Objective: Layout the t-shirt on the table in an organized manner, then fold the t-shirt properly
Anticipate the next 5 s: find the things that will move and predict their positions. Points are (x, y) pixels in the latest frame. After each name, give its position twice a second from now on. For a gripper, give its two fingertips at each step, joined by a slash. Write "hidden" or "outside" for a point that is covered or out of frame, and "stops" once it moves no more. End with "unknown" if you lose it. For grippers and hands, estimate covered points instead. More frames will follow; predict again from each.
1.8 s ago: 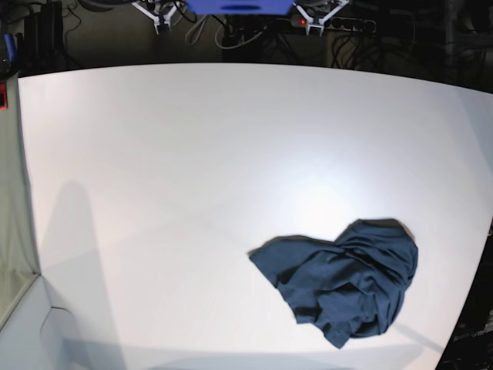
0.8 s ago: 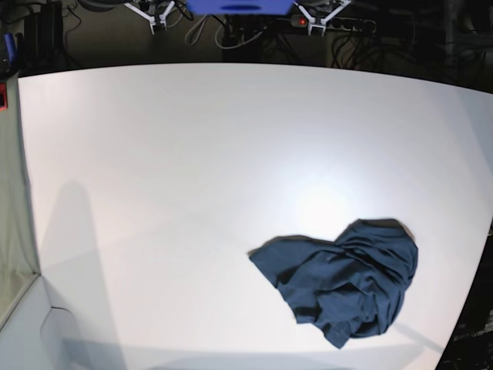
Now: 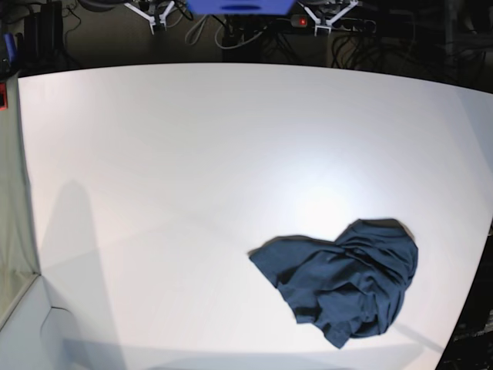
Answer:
dark blue t-shirt: (347, 279) (347, 279) (347, 279) (347, 279) (347, 279) (347, 279) (347, 279) (347, 279) (348, 271) (356, 230) (374, 185)
robot's left gripper: (322, 7)/(321, 7) outside (347, 27)/(347, 27) (380, 73)/(379, 73) (400, 151)/(379, 151) (393, 209)/(367, 213) (375, 224)/(353, 231) (372, 231)/(352, 239) (358, 233)/(356, 234) (394, 179)/(393, 179) (412, 131)/(411, 132)
robot's right gripper: (157, 4)/(156, 5) outside (144, 17)/(142, 17) (132, 68)/(130, 68) (143, 132)/(136, 133) (162, 163)/(133, 166) (166, 161)/(138, 165) (165, 153)/(138, 158) (165, 152)/(138, 157) (182, 159)/(155, 165) (295, 118)/(269, 131)

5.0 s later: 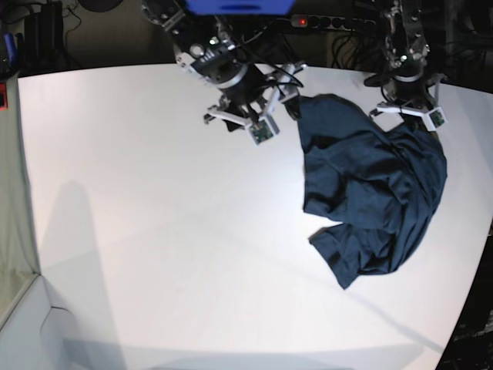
dark blue t-shirt: (374, 185) (374, 184) (374, 184) (371, 187) (354, 191) (330, 206) (307, 229) (290, 237) (289, 230) stops
robot's left gripper: (412, 131)/(411, 132) (410, 128)/(409, 129) (410, 129)/(409, 129) (411, 129)/(410, 129) (430, 137)/(429, 138) (450, 182)/(449, 183) (446, 281)/(445, 282) (433, 257)/(432, 258) (453, 271)/(445, 277) (425, 205)/(397, 223) (401, 166)/(378, 181)
robot's right gripper: (295, 118)/(269, 131) (307, 91)/(285, 104) (313, 100)/(291, 114) (308, 114)/(306, 115) (215, 176)/(213, 176) (142, 255)/(140, 255) (94, 308)/(91, 307) (81, 292)/(78, 292) (84, 292)/(82, 291) (90, 263)/(88, 262) (92, 258)/(90, 258)

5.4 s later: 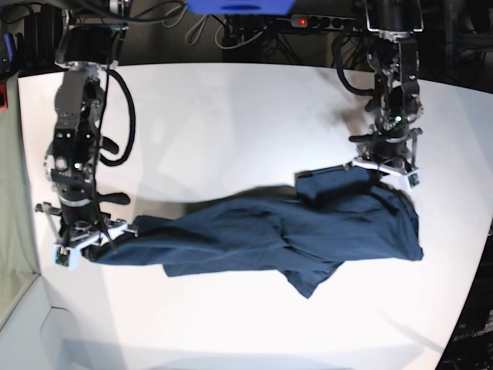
dark blue t-shirt: (291, 230) (292, 229) (295, 227) (295, 217) (290, 197) (285, 176) (283, 167) stops
robot's left gripper: (375, 172)/(368, 175) (374, 170)/(365, 174) (369, 158)/(368, 159) (414, 184)/(414, 184) (434, 85)/(434, 86) (419, 56)/(419, 56) (406, 58)/(405, 58) (437, 62)/(426, 68) (451, 74)/(432, 86) (458, 119)/(440, 134) (418, 137)/(400, 152)
robot's right gripper: (92, 258)/(90, 257) (93, 257)/(90, 257) (92, 261)/(90, 261) (82, 255)/(80, 254) (97, 204)/(95, 204) (107, 160)/(105, 161) (111, 142)/(91, 145) (104, 153)/(84, 156) (100, 215)/(79, 216) (157, 258)/(139, 263) (184, 269)/(157, 274)

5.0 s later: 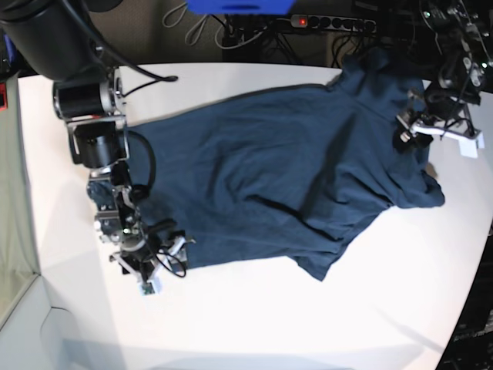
dark blue t-shirt: (283, 168) (283, 168) (280, 168) (262, 160) (254, 153) (260, 150) (260, 150) (261, 151) (262, 153) (266, 163) (279, 177)
robot's left gripper: (418, 137)/(400, 152) (406, 112)/(391, 128) (404, 107)/(391, 124) (404, 117)/(391, 134) (400, 145)/(387, 161) (361, 233)/(344, 250) (309, 244)/(282, 247) (320, 233)/(294, 232) (316, 234)/(315, 234) (351, 316)/(350, 316) (379, 340)/(378, 340)
robot's right gripper: (184, 269)/(157, 274) (182, 250)/(162, 253) (161, 251)/(158, 252) (96, 248)/(93, 248) (69, 176)/(65, 175) (80, 173)/(59, 169) (80, 168)/(59, 164) (80, 169)/(59, 165) (80, 169)/(60, 165) (82, 167)/(61, 163) (83, 160)/(62, 156)

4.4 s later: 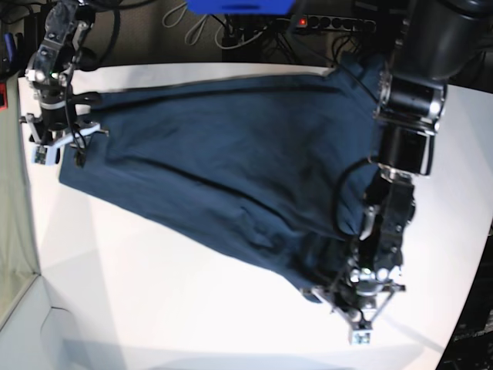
dark blue t-shirt: (263, 160) (277, 174) (290, 189) (290, 189) (291, 190) (290, 189) (285, 186) (273, 179) (268, 176) stops
robot's left gripper: (340, 307)/(339, 307) (378, 342)/(377, 342) (409, 351)/(384, 354) (389, 259)/(364, 258) (404, 226)/(380, 227) (403, 221)/(380, 222) (404, 213)/(381, 214) (401, 214)/(379, 215) (394, 214)/(371, 216) (404, 248)/(378, 251) (389, 136)/(364, 138)
robot's right gripper: (82, 168)/(61, 164) (83, 159)/(62, 155) (84, 151)/(63, 147) (92, 141)/(66, 136) (128, 158)/(100, 158) (133, 166)/(109, 165) (106, 169)/(104, 169) (59, 154)/(57, 154) (87, 94)/(85, 94) (75, 96)/(51, 96) (55, 157)/(31, 153)

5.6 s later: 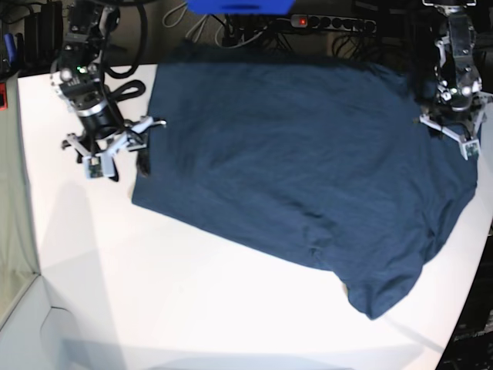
dark blue t-shirt: (317, 163) (328, 167) (339, 170) (344, 179) (326, 186) (321, 187) (340, 190) (363, 193) (367, 193) (357, 193) (342, 191)
robot's left gripper: (460, 132)/(438, 137) (437, 148)/(414, 155) (420, 137)/(398, 143) (399, 205)/(377, 211) (360, 270)/(335, 274) (350, 176)/(324, 179) (353, 134)/(328, 136) (438, 170)/(417, 178) (426, 160)/(405, 167) (428, 174)/(407, 182) (356, 185)/(331, 189)
robot's right gripper: (146, 175)/(120, 179) (201, 189)/(176, 197) (185, 185)/(163, 192) (256, 99)/(236, 114) (226, 108)/(205, 125) (167, 196)/(143, 207) (243, 245)/(219, 259) (296, 214)/(276, 230) (319, 212)/(300, 226) (265, 199)/(246, 212) (230, 158)/(212, 174)

